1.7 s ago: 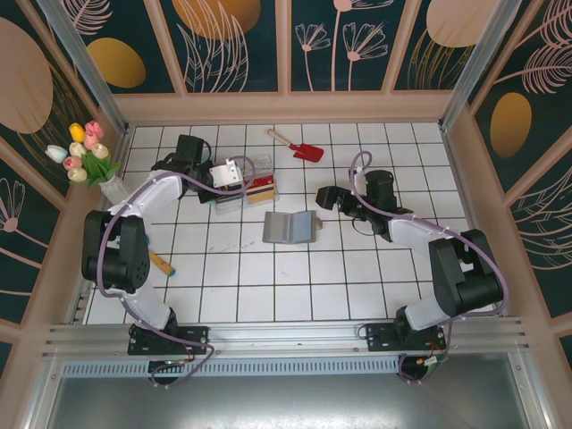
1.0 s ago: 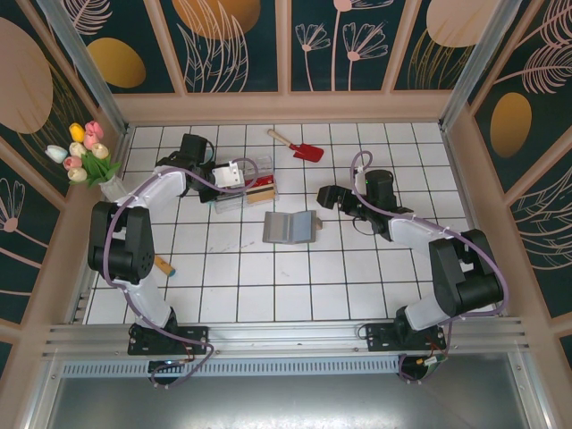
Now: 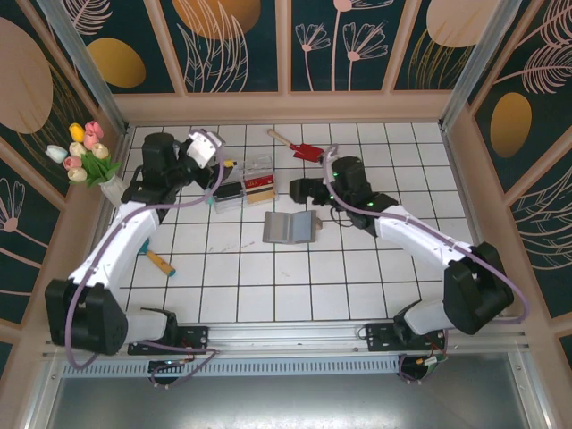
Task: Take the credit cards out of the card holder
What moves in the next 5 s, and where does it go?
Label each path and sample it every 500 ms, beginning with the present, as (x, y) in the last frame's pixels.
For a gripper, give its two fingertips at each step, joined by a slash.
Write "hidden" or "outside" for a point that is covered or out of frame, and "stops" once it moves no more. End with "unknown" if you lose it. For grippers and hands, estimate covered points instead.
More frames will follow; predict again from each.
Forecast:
robot's left gripper: (214, 144)/(231, 160) (203, 184)/(231, 195) (191, 188)/(218, 182) (201, 190)/(226, 181) (232, 199)/(244, 193) (266, 215)/(275, 211) (261, 211)/(271, 205) (263, 215)/(272, 209) (278, 217)/(288, 211) (284, 215)/(295, 209) (286, 215)/(297, 208)
robot's right gripper: (293, 184)/(320, 179) (272, 223)/(299, 216) (275, 228)/(301, 223) (279, 226)/(298, 224) (284, 224)/(299, 224) (286, 224)/(299, 224) (277, 227)/(301, 223) (288, 226)/(303, 223) (291, 227)/(304, 223) (291, 228)/(304, 223) (293, 223)/(311, 216)

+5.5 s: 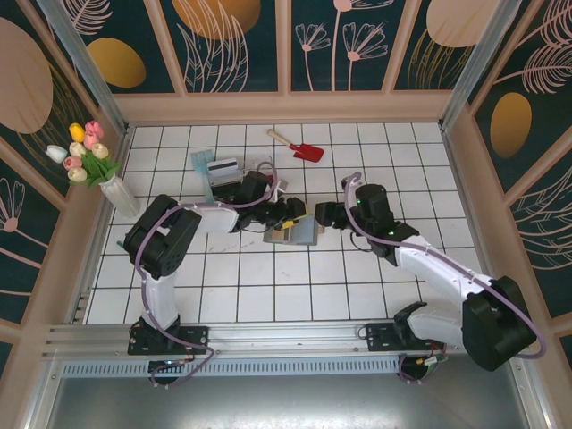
robot's left gripper: (300, 220)/(310, 213) (307, 223)/(318, 217) (256, 208)/(272, 193) (230, 217)/(247, 199) (241, 223)/(257, 206) (266, 218)/(279, 204) (274, 212)/(290, 200) (275, 216)/(292, 207) (276, 217)/(293, 210) (278, 218)/(294, 212) (280, 219)/(296, 213)
robot's right gripper: (317, 204)/(336, 201) (327, 201)/(346, 201) (300, 207)/(319, 207) (281, 227)/(305, 226) (284, 226)/(304, 224) stops

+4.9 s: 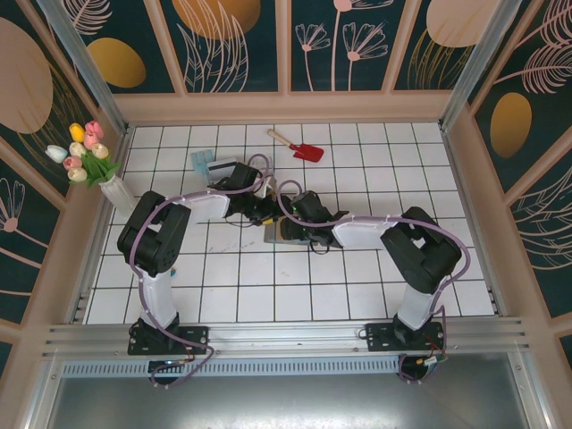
gold credit card: (283, 227) (284, 227) (285, 227) (285, 227) (285, 227) (286, 227) (287, 227) (289, 227) (309, 228) stops
robot's left gripper: (280, 219)/(295, 212) (280, 219)/(296, 213) (273, 218)/(288, 210) (275, 232)/(286, 224) (277, 234)/(286, 226) (276, 236)/(285, 229) (282, 234)/(287, 229) (290, 230)/(295, 226) (308, 224)/(316, 219) (298, 221)/(303, 217) (301, 225)/(306, 221)
robot's right gripper: (286, 226)/(304, 223) (290, 228)/(306, 224) (294, 227)/(308, 224) (295, 227)/(307, 224) (295, 227)/(307, 224) (295, 227)/(307, 224) (296, 226)/(308, 224) (307, 204)/(319, 206) (319, 204)/(331, 207) (316, 214)/(321, 216) (316, 225)/(319, 226)

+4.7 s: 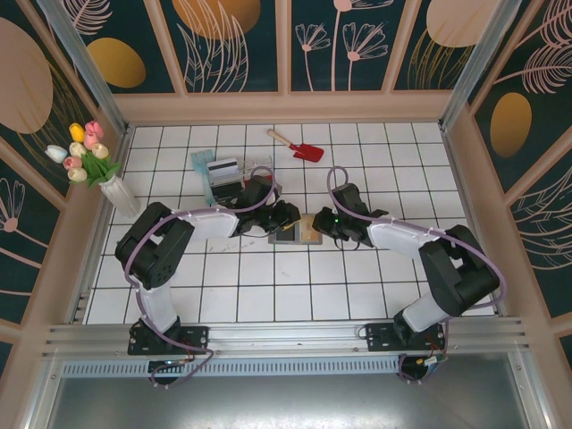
gold credit card: (309, 228) (309, 228) (309, 228) (309, 228) (307, 227) (307, 227) (303, 226) (297, 226) (286, 215) (297, 192) (311, 180)
robot's left gripper: (297, 221)/(302, 218) (300, 225)/(305, 222) (299, 228)/(304, 225) (298, 228)/(304, 224) (297, 227)/(302, 225) (299, 226)/(301, 226) (296, 225)/(297, 225) (292, 224)/(292, 224) (277, 216)/(277, 216) (290, 191)/(291, 191) (302, 179)/(302, 179)
robot's right gripper: (315, 220)/(320, 221) (316, 226)/(319, 227) (316, 227)/(318, 228) (315, 227)/(317, 228) (313, 227)/(316, 227) (314, 226)/(316, 227) (314, 226)/(316, 226) (314, 225)/(316, 225) (307, 206)/(315, 208) (314, 177)/(326, 181) (314, 168)/(317, 171)

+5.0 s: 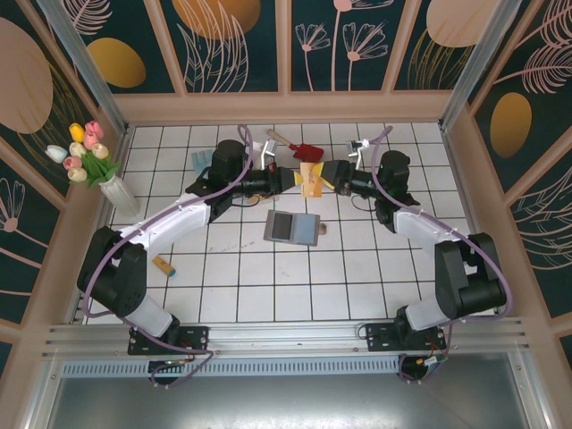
gold credit card: (311, 180) (313, 179) (309, 173) (310, 172) (295, 168) (273, 183) (266, 190) (262, 193) stops
robot's left gripper: (302, 179)/(302, 179) (303, 179)/(303, 179) (302, 179)/(303, 175) (303, 174)/(303, 174) (287, 170)/(288, 170) (269, 180)/(270, 180) (264, 185)/(264, 185) (259, 190)/(259, 190) (260, 190)/(261, 190) (257, 187)/(258, 193) (257, 159)/(264, 169)
robot's right gripper: (314, 168)/(317, 170) (316, 160)/(316, 160) (316, 154)/(316, 155) (318, 153)/(318, 161) (331, 166)/(347, 174) (337, 174)/(356, 183) (337, 174)/(355, 183) (336, 176)/(355, 184) (340, 177)/(358, 186) (339, 177)/(357, 186) (331, 184)/(349, 192)

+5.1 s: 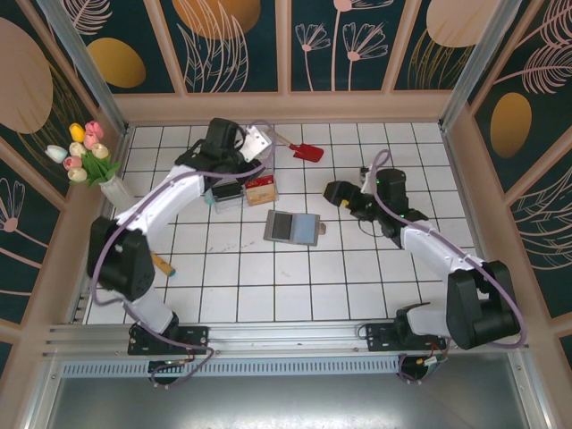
robot's left gripper: (252, 153)/(262, 163) (192, 158)/(226, 157) (208, 192)/(235, 184) (248, 209)/(263, 201) (270, 218)/(277, 215) (275, 223)/(280, 221) (275, 223)/(280, 221) (275, 223)/(280, 221) (274, 223)/(281, 221) (278, 222)/(283, 220) (276, 228)/(279, 226)
robot's right gripper: (324, 189)/(342, 196) (294, 215)/(307, 220) (290, 219)/(296, 222) (292, 223)/(296, 225) (288, 223)/(291, 224) (289, 223)/(291, 224) stops

